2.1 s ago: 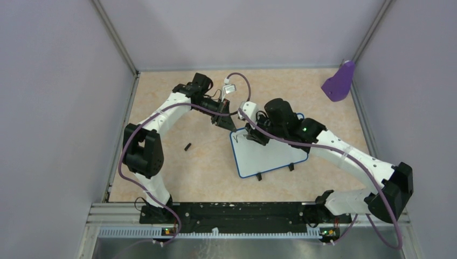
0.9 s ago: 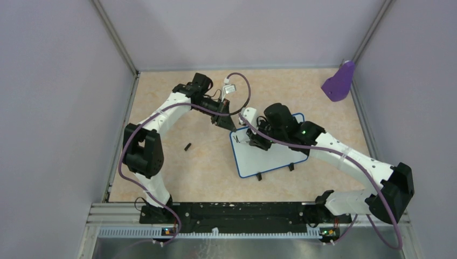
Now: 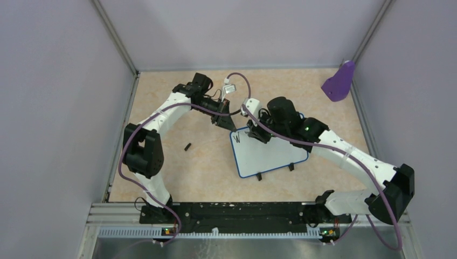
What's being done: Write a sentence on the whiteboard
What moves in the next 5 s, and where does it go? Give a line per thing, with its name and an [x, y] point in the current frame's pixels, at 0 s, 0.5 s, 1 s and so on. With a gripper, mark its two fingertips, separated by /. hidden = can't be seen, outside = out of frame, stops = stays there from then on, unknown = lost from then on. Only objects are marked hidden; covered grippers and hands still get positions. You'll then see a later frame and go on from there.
robot's right gripper: [249, 133]/[250, 132] [253, 139]/[253, 138] stops

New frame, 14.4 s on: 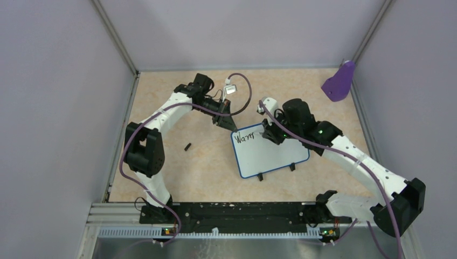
robot's right gripper: [264, 134]/[265, 132] [267, 136]/[267, 135] [267, 140]/[268, 139] [269, 136]/[269, 135] [271, 134]/[271, 133] [270, 133]/[270, 132] [269, 131]/[270, 130] [269, 136]/[270, 135] [272, 138]/[273, 136] [273, 132]/[274, 131] [273, 132]/[274, 131]

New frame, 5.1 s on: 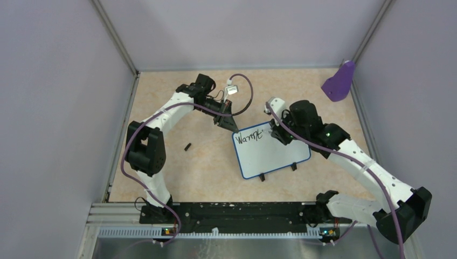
marker pen: [271, 133] [272, 140] [272, 136] [275, 134] [276, 139] [274, 131] [277, 130] [281, 131] [284, 132] stops
robot's right gripper: [273, 133]/[274, 132] [274, 140]/[274, 139] [274, 133]/[275, 132] [277, 133]/[278, 132] [277, 141]/[278, 139] [274, 129]/[275, 127] [281, 132]/[282, 131] [283, 140]/[283, 139] [285, 131]/[286, 131] stops

